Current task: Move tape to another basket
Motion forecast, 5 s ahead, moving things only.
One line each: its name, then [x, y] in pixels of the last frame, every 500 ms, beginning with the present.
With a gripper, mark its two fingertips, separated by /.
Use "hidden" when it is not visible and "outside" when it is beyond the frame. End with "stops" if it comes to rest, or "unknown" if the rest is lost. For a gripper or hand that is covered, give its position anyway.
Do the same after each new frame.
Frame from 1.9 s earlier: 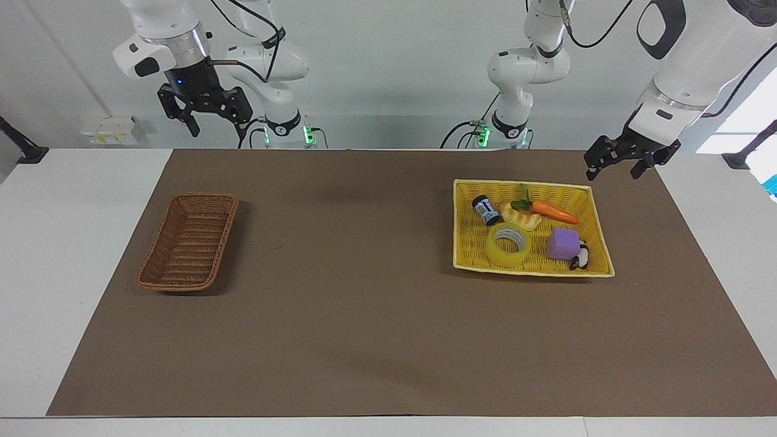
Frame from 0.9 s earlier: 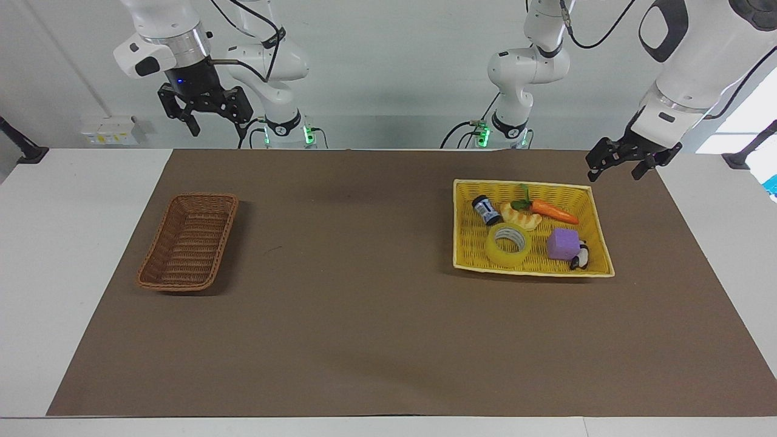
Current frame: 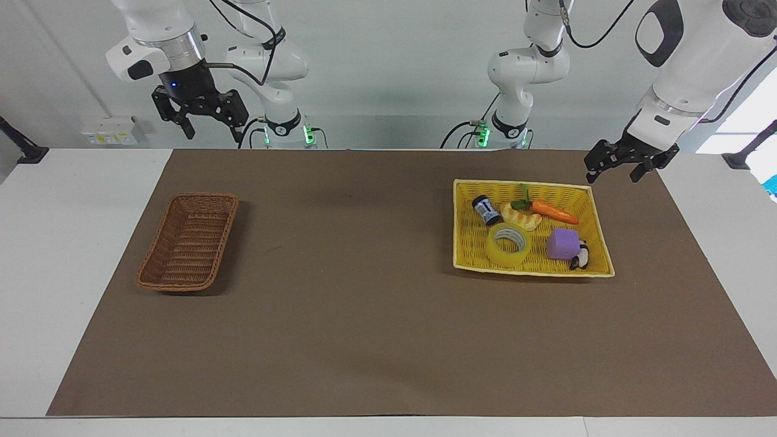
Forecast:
robot's left gripper: [591, 180]/[632, 179] [592, 179]/[634, 179] [590, 178]/[632, 179] [584, 183]/[625, 185] [576, 194]/[615, 195] [555, 208]/[593, 211] [532, 222]/[567, 226] [513, 241]/[544, 244] [513, 249]/[531, 250] [514, 253]/[522, 253] [516, 252]/[524, 253]

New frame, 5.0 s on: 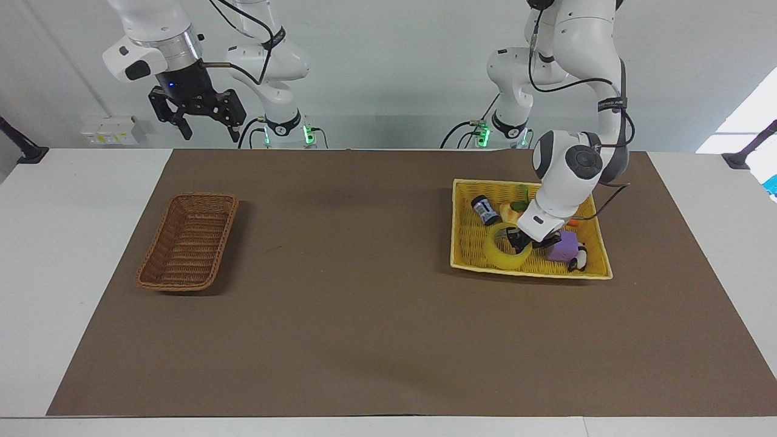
yellow tape roll: [506, 245] [516, 229] [529, 206] [535, 189] [511, 182] [470, 168] [430, 157] [415, 153] [408, 153] [404, 154] [398, 161]
robot's left gripper: [517, 252]/[525, 252] [527, 236]/[535, 237] [543, 213]/[551, 213] [549, 196]/[558, 196] [521, 191]/[529, 192] [478, 179]/[486, 181] [440, 169]/[448, 171] [422, 166]/[430, 168] [418, 165]/[426, 168] [412, 165]/[420, 167] [410, 164]/[424, 168]
robot's right gripper: [191, 136]/[235, 139] [191, 136]/[235, 139] [210, 146]/[252, 145] [270, 171]/[311, 164] [335, 181]/[371, 172] [377, 189]/[407, 180] [392, 179]/[418, 167] [390, 173]/[414, 157] [384, 173]/[408, 156] [386, 167]/[402, 155] [382, 169]/[396, 159]

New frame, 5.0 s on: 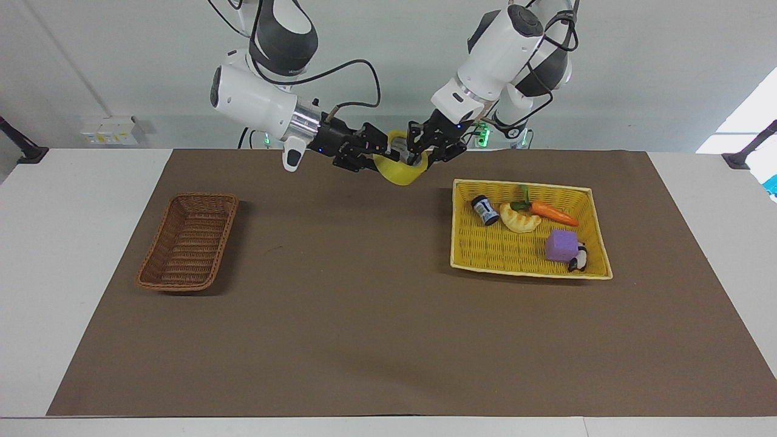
yellow tape roll: [401, 159] [370, 190] [313, 206] [240, 214] [184, 215] [160, 232] [166, 241] [174, 245] [186, 242] [193, 239] [197, 238]
robot's left gripper: [410, 164]/[422, 168] [417, 157]/[450, 166] [466, 169]/[497, 172] [528, 185]/[561, 186] [589, 176]/[628, 176] [601, 173]/[643, 172] stops
robot's right gripper: [383, 168]/[397, 157] [361, 178]/[373, 170] [304, 194]/[317, 188] [230, 202]/[245, 197] [175, 203]/[196, 197] [148, 222]/[170, 212] [154, 232]/[175, 222] [163, 236]/[183, 225] [173, 233]/[199, 221] [187, 232]/[221, 218] [207, 224]/[245, 221]

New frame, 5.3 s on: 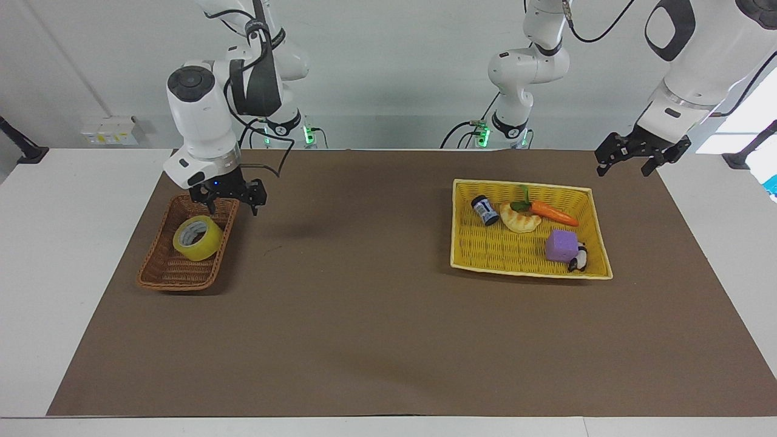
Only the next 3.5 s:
robot's right gripper: [215, 210]/[254, 212] [197, 169]/[241, 173] [178, 127]/[223, 133] [185, 121]/[230, 125] [180, 121]/[226, 124] [187, 122]/[232, 122] [190, 123]/[235, 123] unknown

